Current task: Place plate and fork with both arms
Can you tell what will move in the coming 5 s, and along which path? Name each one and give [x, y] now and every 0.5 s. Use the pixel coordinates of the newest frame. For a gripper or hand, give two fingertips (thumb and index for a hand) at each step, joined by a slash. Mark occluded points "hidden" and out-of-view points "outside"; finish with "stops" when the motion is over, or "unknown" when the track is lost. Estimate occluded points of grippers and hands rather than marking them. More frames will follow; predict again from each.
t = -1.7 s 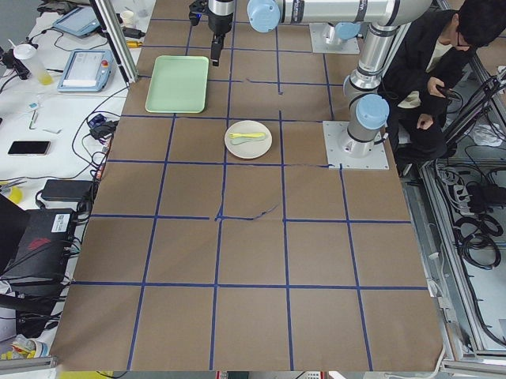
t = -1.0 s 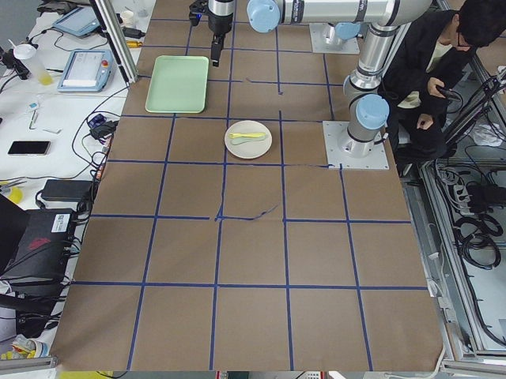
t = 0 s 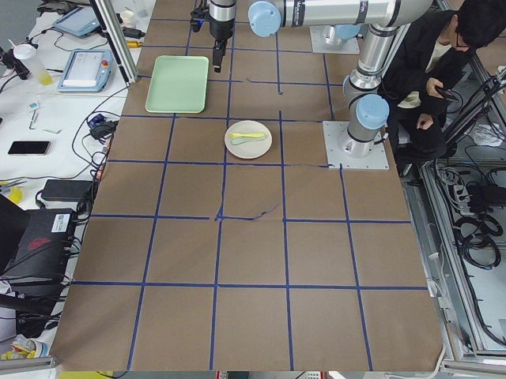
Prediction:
cream round plate: [248, 140] [248, 140] [248, 140] [248, 140] [246, 138] [240, 134] [230, 125] [209, 109] [190, 92] [179, 78] [179, 80]
yellow plastic fork: [247, 135] [247, 135] [247, 135] [247, 135] [247, 135] hidden [222, 116] hidden hidden hidden hidden
hand on the right: [443, 85]/[444, 97] [443, 85]/[444, 97] [443, 86]/[444, 98] [443, 89]/[447, 100] [446, 86]/[452, 97] [453, 76]/[460, 86] [458, 67]/[467, 77] [464, 63]/[475, 72] [467, 63]/[478, 72] [467, 65]/[477, 75] [466, 66]/[475, 76]
hand on the left: [418, 126]/[425, 129] [418, 126]/[425, 129] [418, 126]/[424, 129] [418, 126]/[424, 129] [418, 126]/[424, 129] [420, 126]/[426, 129] [422, 121]/[429, 123] [434, 109]/[440, 112] [450, 95]/[451, 100] [463, 83]/[459, 88] [468, 81]/[464, 87]
robot's left gripper: [218, 71]/[222, 56] [224, 104]/[228, 88] [239, 143]/[242, 126] [249, 163]/[250, 147] [251, 165]/[251, 154] [249, 160]/[249, 159] [232, 145]/[232, 144] [210, 128]/[210, 127] [187, 107]/[187, 106] [179, 96]/[179, 95] [178, 96]/[178, 95]

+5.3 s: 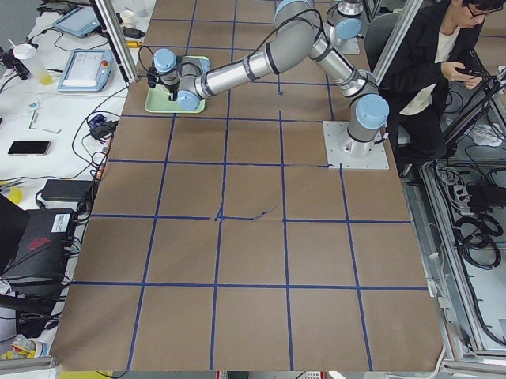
hand on the right: [465, 66]/[474, 77] [461, 66]/[470, 77] [458, 66]/[466, 76] [465, 66]/[474, 76] [476, 64]/[486, 75] [488, 65]/[497, 77] [489, 73]/[498, 85] [488, 81]/[495, 95] [487, 81]/[494, 93] [487, 84]/[492, 97] [487, 90]/[490, 103]
hand on the left: [471, 80]/[466, 87] [472, 73]/[469, 82] [472, 67]/[471, 78] outside outside outside outside outside outside outside [500, 94]/[503, 104]
robot's left gripper: [177, 95]/[177, 93] [176, 102]/[177, 86] [195, 100]/[196, 82] [217, 71]/[215, 55] [231, 62]/[229, 47] [233, 63]/[231, 48] stops
robot's right gripper: outside outside outside outside outside outside [196, 32]/[198, 21] [179, 66]/[185, 57] [183, 75]/[188, 67] [187, 76]/[189, 72] [187, 78]/[188, 74]

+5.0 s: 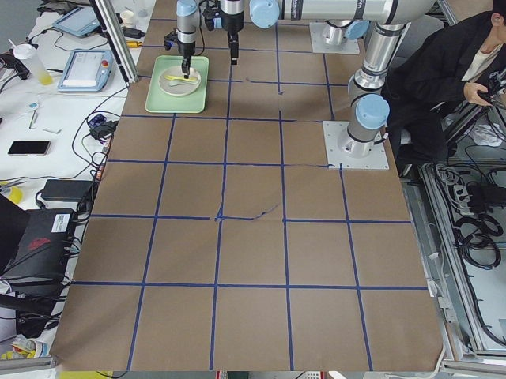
yellow plastic fork: [180, 78] [180, 77] [180, 76] [179, 75] [178, 70] [177, 65] stops
hand on the right: [487, 90]/[490, 103] outside outside outside outside [474, 91]/[481, 101] [471, 92]/[477, 102] [467, 93]/[472, 103] [462, 86]/[467, 95] [457, 77]/[461, 86] [453, 68]/[455, 76]
hand on the left: [500, 94]/[503, 104] outside outside outside outside [466, 99]/[462, 106] [462, 100]/[458, 106] [457, 101]/[453, 107] [458, 88]/[459, 92] [459, 73]/[466, 74] [461, 57]/[474, 55]
robot's right gripper: [187, 78]/[188, 74] [187, 79]/[188, 76] [188, 81]/[189, 78] [187, 77]/[188, 75] [182, 63]/[183, 61] [184, 65]/[185, 62] [185, 63]/[186, 61] [188, 62]/[189, 56] [201, 36]/[201, 25] outside outside

